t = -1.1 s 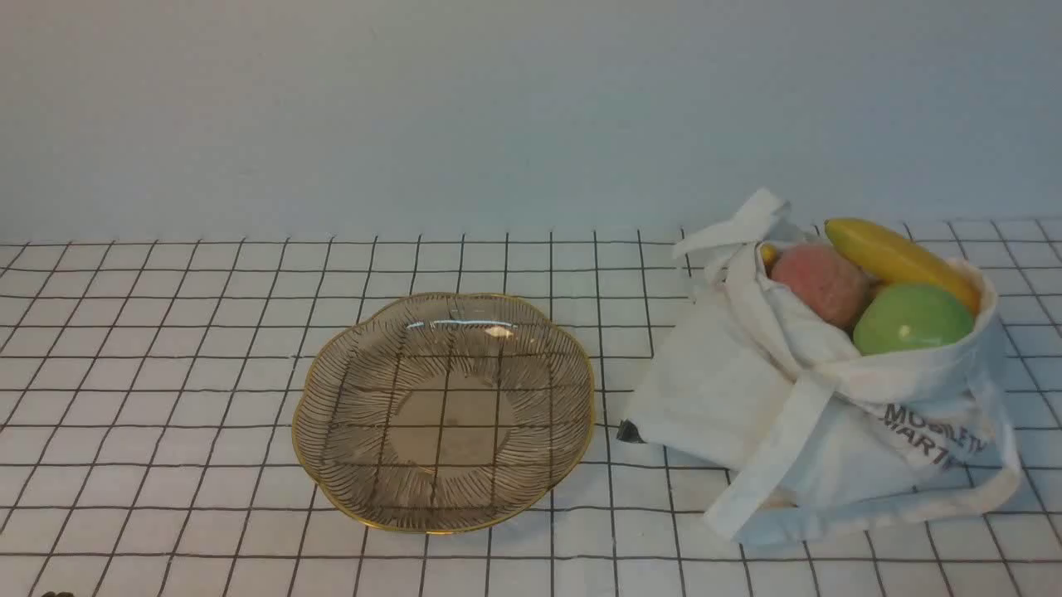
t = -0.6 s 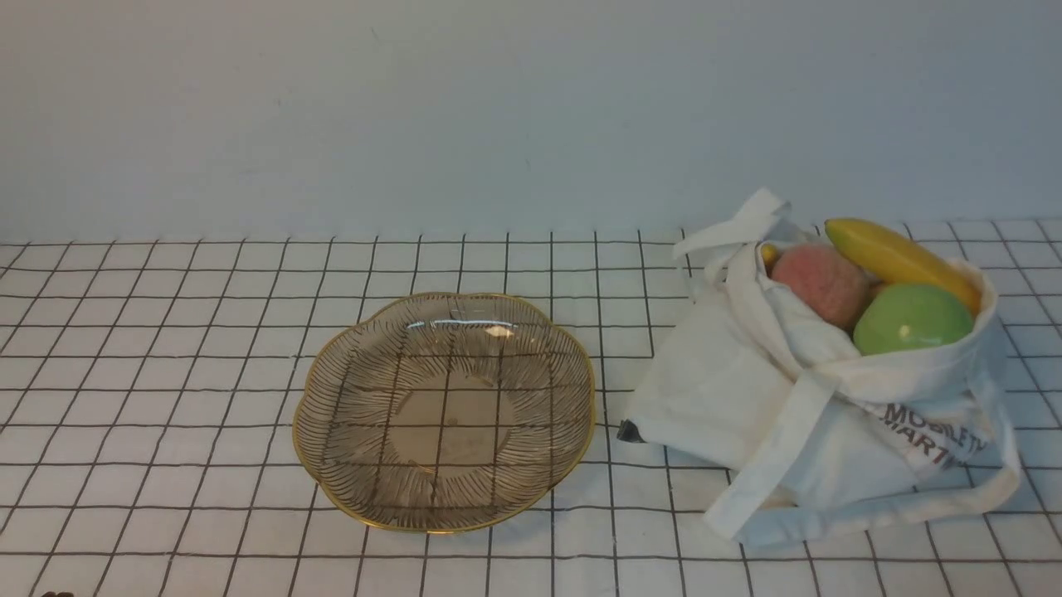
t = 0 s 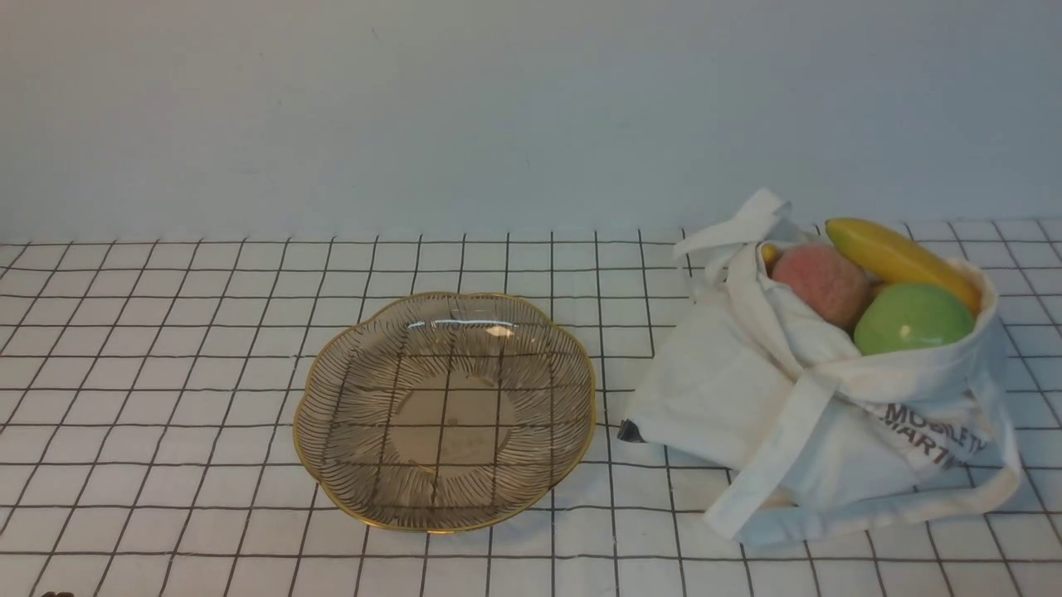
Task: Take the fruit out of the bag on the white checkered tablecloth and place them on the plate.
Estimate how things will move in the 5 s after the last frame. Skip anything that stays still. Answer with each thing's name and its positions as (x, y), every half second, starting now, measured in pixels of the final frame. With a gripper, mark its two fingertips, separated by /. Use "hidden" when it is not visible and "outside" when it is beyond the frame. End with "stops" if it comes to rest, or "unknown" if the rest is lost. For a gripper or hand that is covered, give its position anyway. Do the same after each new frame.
yellow banana: (916, 269) (916, 269) (916, 269) (916, 269) (916, 269) (921, 271) (932, 272) (960, 260) (992, 223) (813, 181) (558, 275)
green apple: (914, 333) (914, 333) (914, 333) (914, 333) (914, 333) (912, 333) (896, 332) (885, 314) (888, 312) (901, 325) (901, 325)
robot's right gripper: outside outside outside (947, 260)/(947, 260) (889, 229)/(897, 227) (836, 247)/(900, 215) (863, 237)/(902, 220) (896, 154)/(943, 139) (934, 129)/(986, 113) outside (454, 194)/(493, 193)

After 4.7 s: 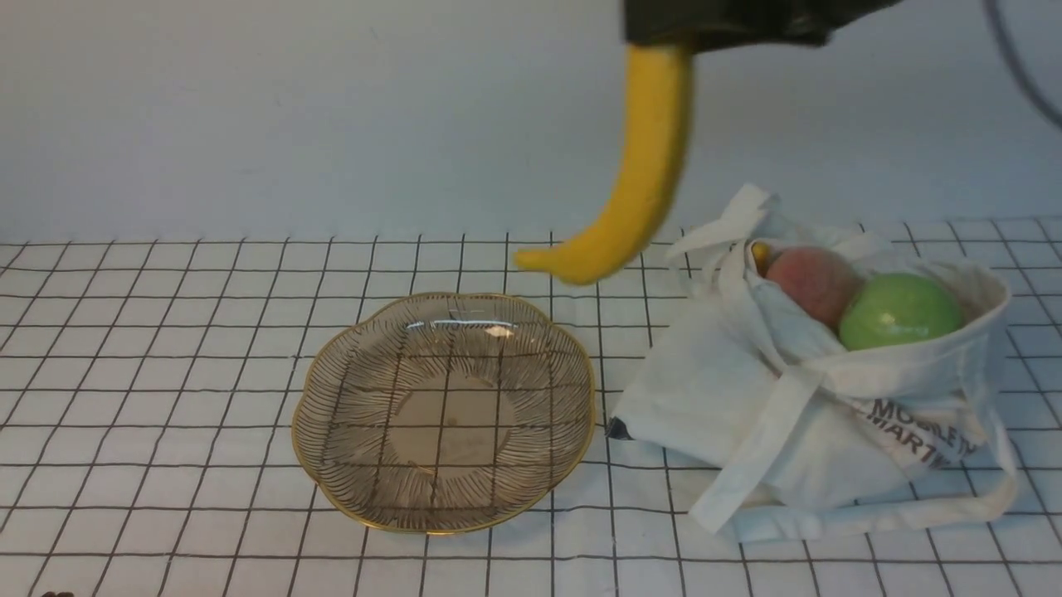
yellow banana: (642, 179) (485, 359) (457, 402) (456, 407) stops
robot's right gripper: (610, 37)/(651, 44) (429, 279)/(465, 281) (425, 304)/(491, 303) (569, 108)/(578, 107) outside outside outside outside outside outside outside

